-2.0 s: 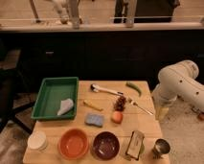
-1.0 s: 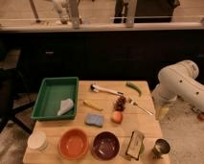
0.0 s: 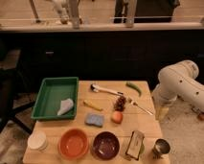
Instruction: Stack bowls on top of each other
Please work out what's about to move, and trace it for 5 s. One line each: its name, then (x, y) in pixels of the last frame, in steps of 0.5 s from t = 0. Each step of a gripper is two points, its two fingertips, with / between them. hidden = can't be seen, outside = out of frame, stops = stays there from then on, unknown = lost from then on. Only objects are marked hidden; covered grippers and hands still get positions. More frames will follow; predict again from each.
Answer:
dark purple bowl: (106, 146) (106, 146) (106, 146) (106, 146) (106, 146) (106, 146) (106, 146) (106, 146) (106, 146) (106, 146) (108, 141)
robot's right gripper: (157, 119)/(151, 96) (157, 119)/(152, 96) (144, 121)/(140, 99) (138, 126)/(136, 104) (137, 127)/(135, 105) (135, 127)/(133, 104) (118, 132)/(115, 110) (108, 139)/(105, 116) (106, 138)/(104, 117) (106, 138)/(104, 119) (105, 132)/(105, 125)

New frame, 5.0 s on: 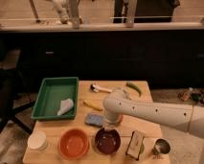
dark purple bowl: (108, 141) (110, 141) (111, 138) (110, 137) (105, 137) (96, 136) (95, 136) (89, 135) (84, 135) (80, 135) (77, 136)
robot's right gripper: (105, 132)/(105, 125) (108, 129)/(108, 127) (109, 125)/(109, 124) (107, 123)/(107, 122) (104, 123)/(104, 122) (94, 122)/(94, 121) (94, 122)/(94, 121) (90, 121)/(90, 120) (86, 122)/(86, 121) (81, 122)/(81, 121) (79, 122)/(79, 121)

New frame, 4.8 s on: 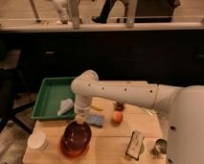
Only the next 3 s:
orange bowl: (74, 144) (74, 144) (74, 143) (75, 143) (76, 142) (79, 140) (79, 140)
robot's right gripper: (79, 122)/(79, 121) (79, 123)/(79, 122) (78, 124)/(78, 123) (78, 127)/(79, 120) (77, 133)/(80, 114) stops

